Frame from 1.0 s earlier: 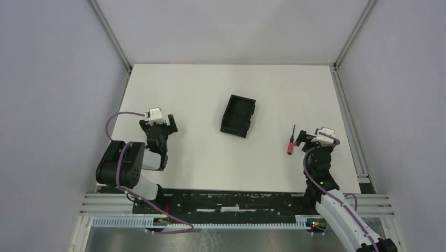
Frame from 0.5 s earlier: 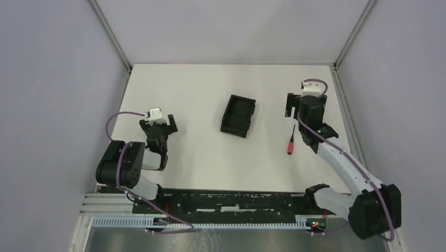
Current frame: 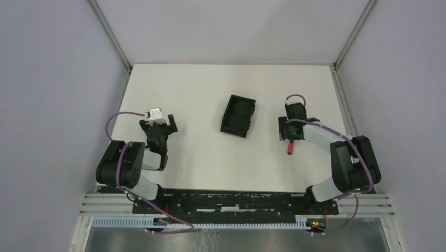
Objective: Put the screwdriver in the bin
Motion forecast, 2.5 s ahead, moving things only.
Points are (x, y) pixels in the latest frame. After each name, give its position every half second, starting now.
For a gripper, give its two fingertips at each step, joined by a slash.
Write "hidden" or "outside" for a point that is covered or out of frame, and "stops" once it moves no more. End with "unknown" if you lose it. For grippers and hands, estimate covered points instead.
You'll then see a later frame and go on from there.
red-handled screwdriver: (291, 141) (291, 131) (280, 96) (239, 106) (238, 118) (238, 119)
right gripper: (282, 139)/(298, 139) (288, 126)/(292, 126) (278, 92)/(282, 93) (236, 104)/(240, 104) (234, 113)/(238, 112) (261, 111)/(269, 113)

